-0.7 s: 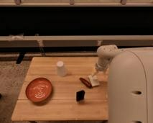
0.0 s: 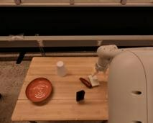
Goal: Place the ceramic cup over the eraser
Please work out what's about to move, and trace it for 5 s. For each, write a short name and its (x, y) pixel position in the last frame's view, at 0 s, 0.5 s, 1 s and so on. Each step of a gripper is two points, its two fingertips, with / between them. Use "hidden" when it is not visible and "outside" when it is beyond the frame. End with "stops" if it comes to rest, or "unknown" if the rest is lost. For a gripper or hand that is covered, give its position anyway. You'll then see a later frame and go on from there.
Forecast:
robot's right gripper: (91, 76)/(103, 73) (91, 76)/(103, 73) (91, 76)/(103, 73) (91, 76)/(103, 73) (82, 74)/(93, 69) (69, 71)/(78, 64) (63, 71)/(71, 62) (59, 69)/(67, 61) (58, 69)/(66, 61) (57, 70)/(65, 63) (56, 72)/(64, 64)

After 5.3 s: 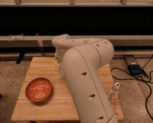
white ceramic cup: (62, 69) (62, 70) (62, 71) (70, 70) (79, 74) (83, 78) (85, 84) (84, 88) (81, 90) (81, 92) (81, 93)
robot's right gripper: (56, 72)/(63, 64) (57, 70)/(62, 65) (59, 68)/(60, 67) (68, 67)/(68, 66) (79, 70)/(80, 69) (82, 75)/(83, 74) (84, 80)/(85, 79) (83, 83)/(83, 82) (81, 86)/(81, 85) (78, 91)/(82, 85) (75, 96)/(84, 82)

